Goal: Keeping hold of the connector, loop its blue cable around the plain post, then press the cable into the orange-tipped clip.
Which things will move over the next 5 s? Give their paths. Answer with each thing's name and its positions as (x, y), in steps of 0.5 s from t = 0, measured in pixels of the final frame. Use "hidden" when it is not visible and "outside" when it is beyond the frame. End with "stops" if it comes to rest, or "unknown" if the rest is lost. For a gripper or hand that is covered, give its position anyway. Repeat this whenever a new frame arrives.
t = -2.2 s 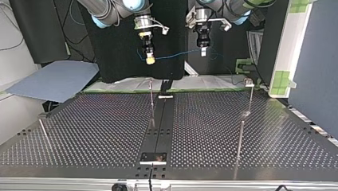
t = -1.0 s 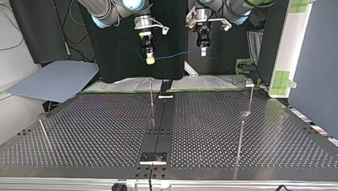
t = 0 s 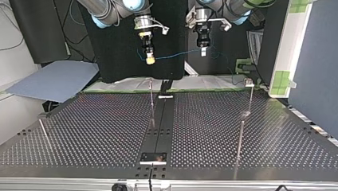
blue cable with connector: (192, 51) (192, 51) (192, 51) (192, 51) (192, 51) (194, 48) (195, 43) (196, 50) (200, 65) (204, 79) (210, 91)
robot's left gripper: (203, 55) (203, 55) (203, 55) (203, 55) (203, 55) (206, 47) (207, 46) (209, 55) (217, 71) (228, 85) (240, 99)
robot's right gripper: (151, 61) (151, 61) (151, 61) (151, 61) (151, 61) (154, 51) (154, 50) (155, 57) (153, 73) (143, 88) (143, 98)

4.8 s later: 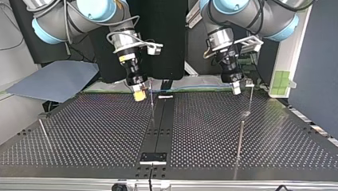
blue cable with connector: (207, 86) (215, 100) (220, 111) (224, 123) (226, 129) (226, 131) (226, 133) (227, 134) (225, 133) (224, 131) (221, 130)
robot's left gripper: (237, 93) (248, 110) (271, 130) (269, 142) (276, 145) (276, 145) (268, 148) (269, 150) (262, 146) (259, 144) (257, 141)
robot's right gripper: (142, 95) (149, 103) (152, 111) (153, 117) (155, 117) (156, 117) (159, 118) (164, 120) (167, 115) (170, 109) (171, 103)

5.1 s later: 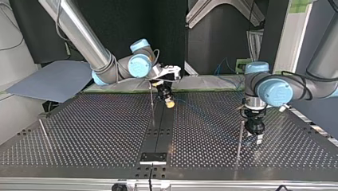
blue cable with connector: (221, 130) (217, 128) (214, 127) (212, 125) (211, 123) (209, 122) (208, 121) (208, 121) (207, 121) stops
robot's right gripper: (171, 102) (172, 93) (169, 82) (163, 74) (156, 68) (149, 66) (146, 61) (141, 64) (138, 67) (134, 70) (131, 62)

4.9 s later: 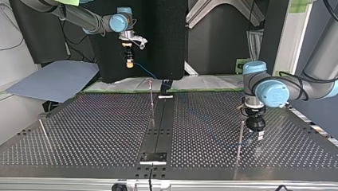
robot's left gripper: (257, 136) (257, 135) (258, 133) (254, 133) (256, 131) (258, 125) (253, 119) (267, 110) (300, 120) (281, 129) (253, 134)

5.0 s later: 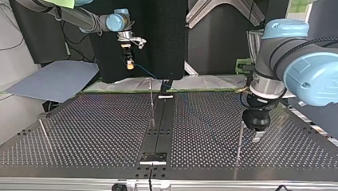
robot's left gripper: (253, 134) (264, 133) (253, 123) (250, 121) (255, 117) (264, 116) (263, 115) (261, 116) (242, 124) (214, 126) (216, 130)

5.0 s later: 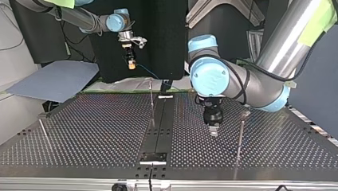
robot's left gripper: (216, 130) (210, 127) (208, 131) (212, 135) (213, 136) (219, 139) (219, 141) (218, 141) (215, 136) (212, 130) (206, 119)

